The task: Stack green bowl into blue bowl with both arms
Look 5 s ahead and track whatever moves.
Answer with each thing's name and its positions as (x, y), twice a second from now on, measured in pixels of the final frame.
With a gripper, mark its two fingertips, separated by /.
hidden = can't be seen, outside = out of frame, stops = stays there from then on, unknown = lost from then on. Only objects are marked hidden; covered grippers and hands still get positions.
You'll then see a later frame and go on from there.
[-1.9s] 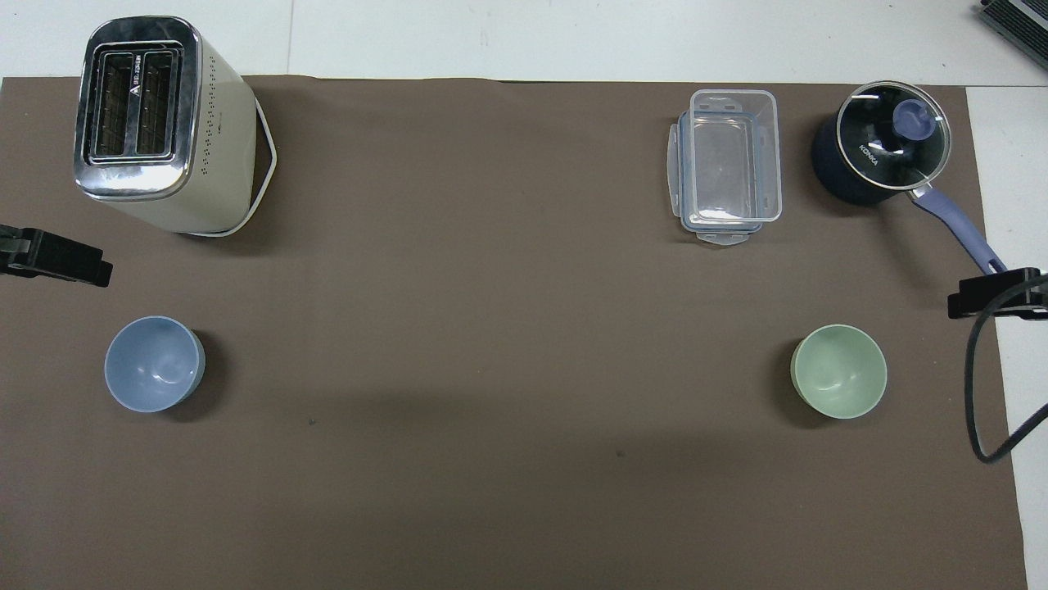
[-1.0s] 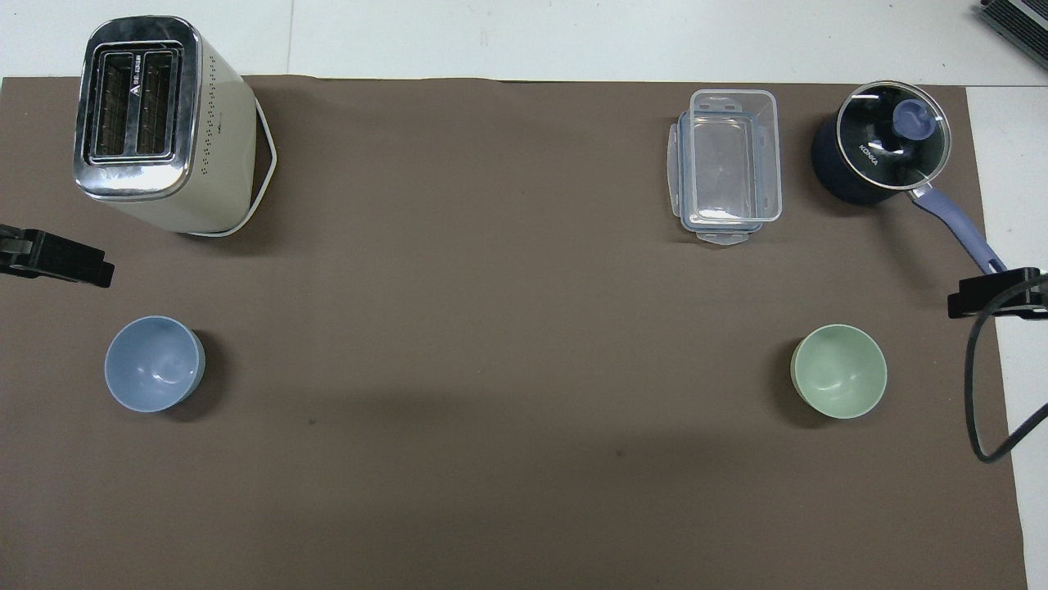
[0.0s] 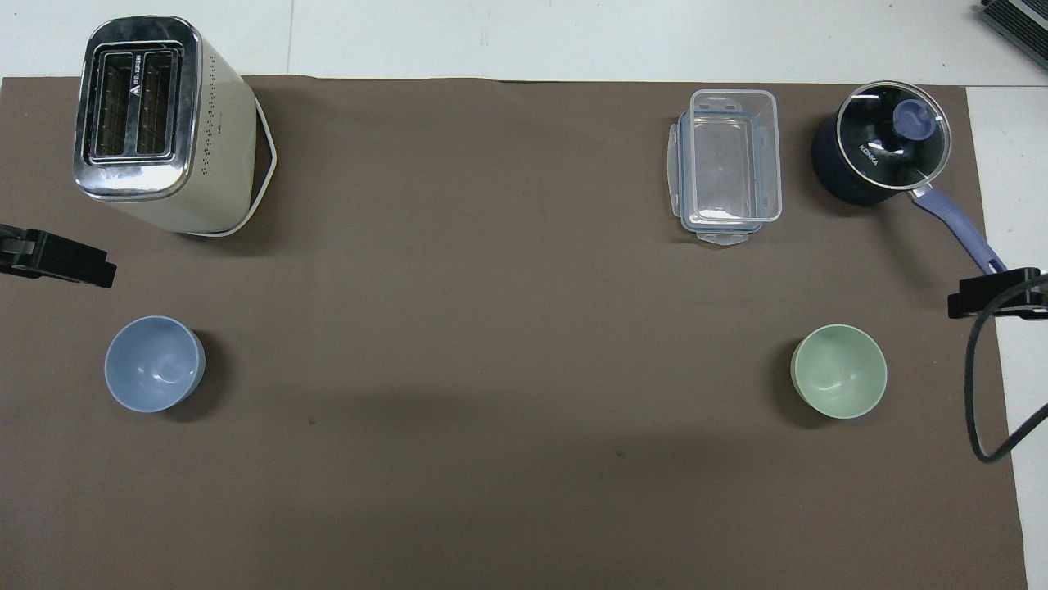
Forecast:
robot's left gripper: (102, 273)/(7, 261) (103, 274)/(8, 261) (104, 274)/(8, 261) (104, 274)/(9, 261) (113, 275)/(19, 261) (78, 285)/outside (93, 313)/(19, 300) (115, 340)/(50, 329) (124, 354)/(65, 344) (138, 346)/(83, 338) (126, 343)/(104, 341)

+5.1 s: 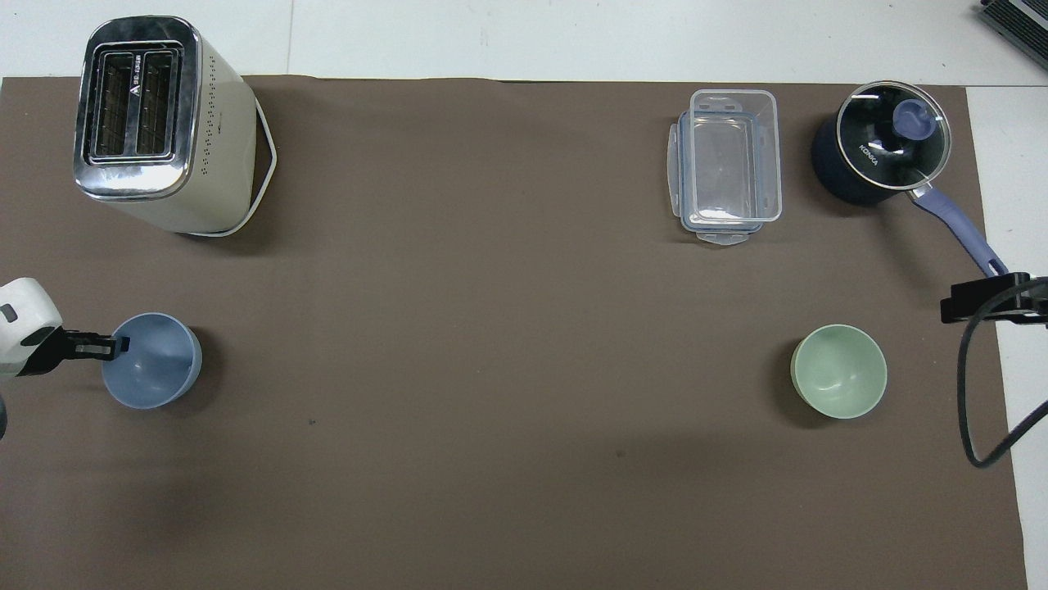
blue bowl: (151, 361) (156, 349) (170, 351) (259, 347) (377, 346) (480, 362) (491, 374) stops
robot's left gripper: (123, 343)/(108, 341) (116, 340)/(113, 340) (135, 338)/(132, 338) (223, 332)/(220, 332) (342, 335)/(339, 335) (439, 354)/(436, 354) (452, 365)/(449, 365) (461, 371)/(422, 371) (360, 340)/(290, 336) (166, 301)/(77, 282) (114, 260)/(21, 238)
robot's right gripper: (1046, 312)/(948, 307) (1046, 312)/(948, 307) (1046, 313)/(949, 308) outside/(950, 309) outside/(951, 309) outside/(951, 309) outside/(951, 309) (1046, 315)/(947, 310) (981, 311)/(900, 315) (933, 311)/(871, 322) (899, 343)/(844, 355)

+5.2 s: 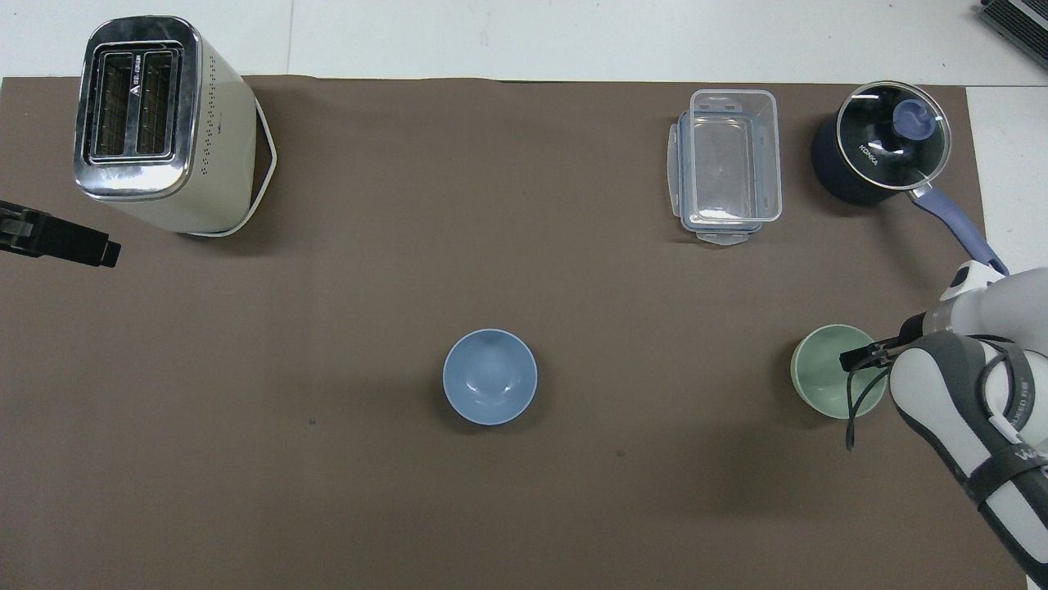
green bowl: (838, 370) (838, 367) (847, 354) (833, 331) (744, 320) (597, 340) (509, 360) (488, 370) stops
robot's left gripper: (105, 252)/(13, 233) (112, 269)/(22, 250) (128, 287)/(40, 270) stops
robot's right gripper: (900, 348)/(846, 360) (883, 353)/(865, 357) (884, 346)/(881, 347) (886, 313)/(883, 314) (783, 306)/(779, 307) (647, 337)/(643, 337) (546, 361)/(542, 361) (537, 375)/(533, 375) (531, 375)/(528, 375) stops

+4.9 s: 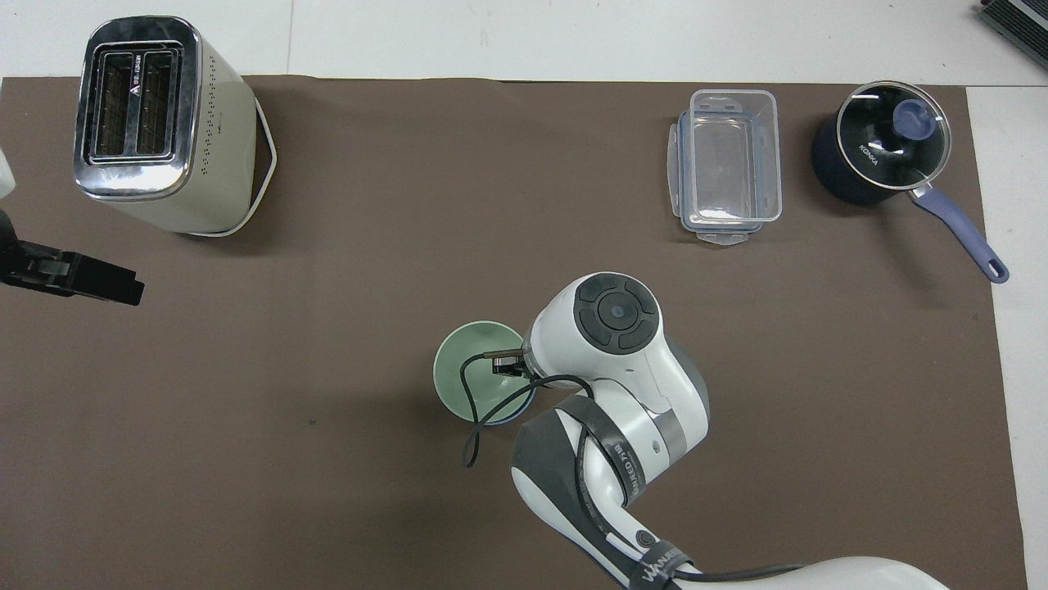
robot's left gripper: (131, 291)/(42, 277) (131, 291)/(42, 277) (131, 291)/(42, 277) (131, 291)/(42, 277) (131, 291)/(42, 277) (132, 291)/(43, 277) (132, 291)/(43, 277) (125, 288)/(35, 275) (113, 287)/(21, 274) stops
robot's right gripper: (531, 370)/(528, 370) (532, 372)/(529, 372) (533, 375)/(530, 375) (533, 376)/(529, 376) (545, 374)/(516, 375) (588, 336)/(524, 335) (726, 267)/(652, 256) (817, 283)/(731, 265) (1001, 300)/(903, 279) (1042, 317)/(942, 299) outside/(965, 313)

